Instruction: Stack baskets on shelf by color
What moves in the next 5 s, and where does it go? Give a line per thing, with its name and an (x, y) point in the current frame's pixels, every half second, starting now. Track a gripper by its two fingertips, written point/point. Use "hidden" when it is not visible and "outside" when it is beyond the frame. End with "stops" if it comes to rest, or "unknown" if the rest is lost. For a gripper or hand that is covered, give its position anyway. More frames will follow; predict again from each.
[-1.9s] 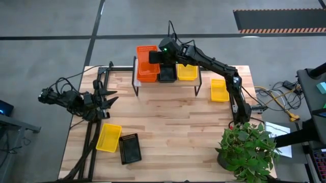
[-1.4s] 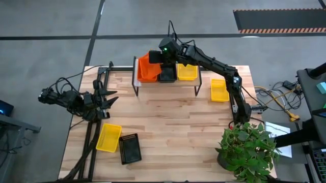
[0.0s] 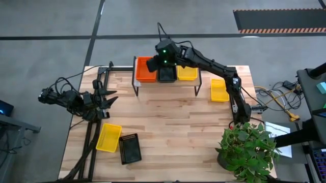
yellow plastic basket: (109, 138) (109, 138) (109, 138) (109, 138) (109, 138) (109, 138) (109, 138) (109, 138) (110, 137) (109, 132) (122, 125)
robot's left gripper: (118, 92)/(119, 97) (118, 92)/(119, 97) (121, 102)/(120, 106) (131, 110)/(129, 114) (138, 117)/(136, 121) (141, 140)/(140, 143) (107, 149)/(107, 150) (105, 147)/(103, 154) (109, 151)/(107, 158) (108, 148)/(108, 148) (120, 140)/(120, 140)
robot's right gripper: (152, 60)/(152, 60) (139, 98)/(139, 98) (141, 138)/(141, 138) (148, 142)/(148, 142) (152, 148)/(152, 148) (157, 138)/(157, 138) (159, 137)/(159, 137) (159, 137)/(159, 137) (159, 137)/(159, 137) (161, 135)/(161, 135) (170, 122)/(170, 122)

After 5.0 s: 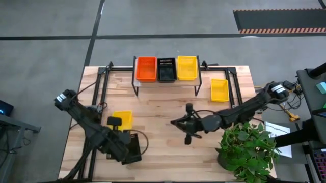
yellow plastic basket: (122, 125) (155, 105) (176, 83) (184, 76) (185, 68) (186, 61) (186, 64) (187, 67) stops
robot's left gripper: (120, 140)/(120, 140) (150, 121)/(150, 121) (169, 95)/(169, 95) (181, 88)/(181, 88) (187, 75)/(187, 75) (184, 73)/(184, 73) (185, 73)/(185, 74) (185, 71)/(186, 73) (175, 82)/(175, 85) (153, 99)/(154, 102) (136, 94)/(137, 98)
robot's right gripper: (170, 122)/(170, 122) (180, 113)/(180, 112) (193, 115)/(193, 115) (195, 114)/(195, 114) (195, 114)/(195, 114) (195, 114)/(195, 114) (195, 114)/(195, 114) (195, 114)/(195, 114) (195, 114)/(195, 114) (192, 111)/(192, 111) (181, 97)/(181, 97)

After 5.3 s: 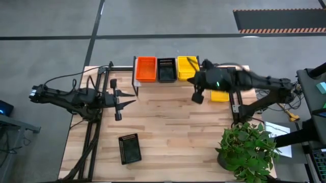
robot's left gripper: (133, 94)/(134, 97) (135, 96)/(136, 99) (134, 96)/(135, 99) (133, 95)/(134, 99) (133, 95)/(134, 99) (133, 95)/(134, 99) (133, 95)/(134, 99) (133, 95)/(134, 99) (133, 95)/(134, 99) (133, 96)/(134, 99) (135, 101)/(135, 105)
robot's right gripper: (186, 80)/(186, 80) (192, 75)/(192, 73) (187, 76)/(188, 69) (186, 75)/(188, 69) (185, 75)/(186, 71) (186, 74)/(186, 73) (188, 72)/(188, 72) (186, 72)/(186, 72) (186, 75)/(186, 74) (188, 76)/(189, 73) (173, 103)/(173, 101)

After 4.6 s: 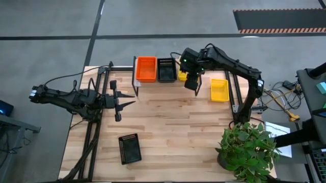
black plastic basket: (130, 148) (130, 148) (130, 148) (130, 148) (137, 148) (141, 148) (142, 147) (141, 146) (141, 143) (143, 131) (145, 97)
robot's left gripper: (133, 96)/(134, 99) (137, 104)/(137, 108) (127, 135)/(126, 138) (111, 156)/(110, 159) (127, 149)/(127, 152) (133, 140)/(133, 143) (132, 132)/(131, 135) (129, 127)/(128, 130) (129, 123)/(128, 127) (122, 118)/(122, 121) (124, 119)/(123, 122)
robot's right gripper: (188, 78)/(189, 75) (171, 110)/(170, 108) (159, 126)/(159, 125) (152, 133)/(151, 127) (146, 145)/(144, 138) (143, 157)/(142, 149) (136, 166)/(135, 158) (137, 161)/(137, 155) (138, 158)/(138, 157) (146, 147)/(145, 147) (149, 111)/(149, 111)

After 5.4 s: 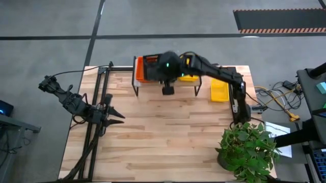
black plastic basket: (154, 68) (160, 64) (162, 65) (164, 66) (166, 67) stops
robot's left gripper: (123, 117)/(122, 121) (117, 110)/(116, 113) (114, 108)/(113, 111) (114, 108)/(113, 112) (114, 108)/(113, 112) (114, 108)/(113, 112) (116, 110)/(116, 113) stops
robot's right gripper: (155, 80)/(155, 80) (159, 73)/(159, 73) (161, 71)/(161, 70) (164, 73)/(164, 73) (165, 77)/(165, 77) (168, 79)/(168, 75) (176, 85)/(177, 81) (191, 93)/(193, 89) (207, 100)/(210, 96) (210, 107)/(212, 103) (211, 101)/(213, 97)

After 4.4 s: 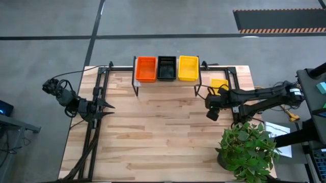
yellow plastic basket: (220, 90) (219, 90) (219, 90) (219, 96) (208, 111) (181, 110) (179, 73) (185, 61) (188, 66) stops
robot's right gripper: (210, 107)/(212, 103) (212, 101)/(215, 97) (210, 101)/(213, 98) (211, 105)/(211, 105) (200, 119)/(200, 119) (177, 125)/(177, 125) (167, 83)/(167, 83) (176, 66)/(176, 66) (180, 73)/(180, 73) (181, 76)/(181, 76) (182, 77)/(182, 74)

